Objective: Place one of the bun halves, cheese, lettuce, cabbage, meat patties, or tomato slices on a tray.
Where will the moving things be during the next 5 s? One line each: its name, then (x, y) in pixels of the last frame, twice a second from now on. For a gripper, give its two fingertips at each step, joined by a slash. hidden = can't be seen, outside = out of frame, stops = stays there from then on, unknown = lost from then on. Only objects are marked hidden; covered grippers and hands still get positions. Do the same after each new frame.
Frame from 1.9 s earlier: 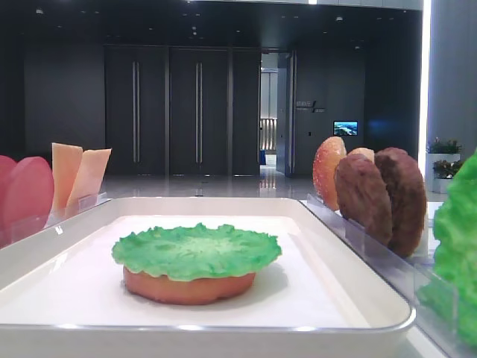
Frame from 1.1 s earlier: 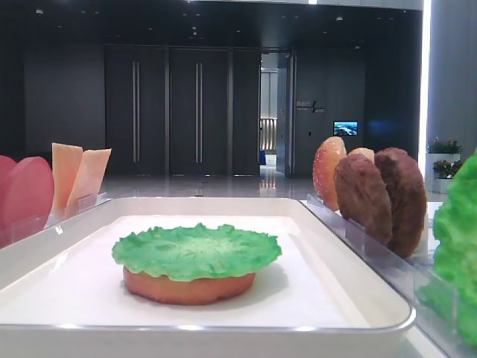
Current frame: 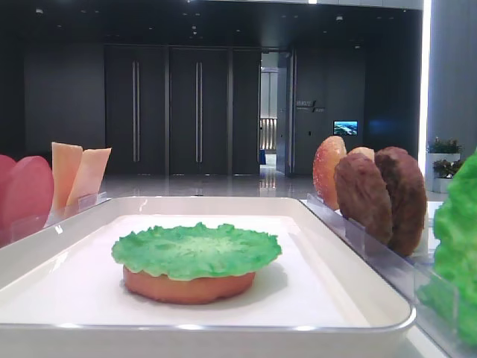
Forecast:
red tomato slice: (28, 198) (28, 198) (28, 198) (28, 198) (28, 198) (28, 198) (28, 198) (27, 199) (21, 199) (24, 180) (77, 144)
robot's left gripper: outside outside outside outside/(47, 134) (8, 157)/(65, 161) (13, 176)/(68, 181) (8, 182)/(58, 189) (5, 183)/(45, 190) (17, 186)/(23, 187) (1, 167)/(7, 169) (64, 133)/(71, 132)

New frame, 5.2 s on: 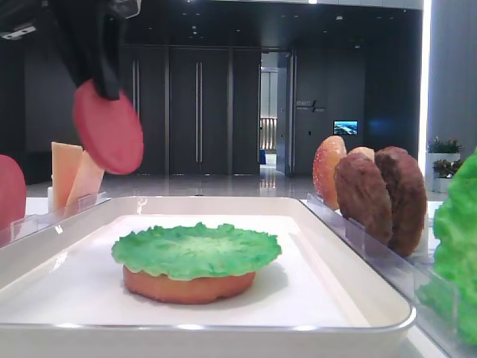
red tomato slice: (109, 127) (167, 123) (189, 156) (210, 182) (219, 213) (212, 226) (204, 239) stops
robot's left gripper: (99, 110)/(106, 108) (155, 97)/(161, 93) (173, 142)/(179, 136) (198, 169)/(204, 164) (208, 195)/(214, 190) (196, 207)/(223, 180) (146, 207)/(212, 150) (26, 171)/(104, 139) outside/(8, 101) outside outside

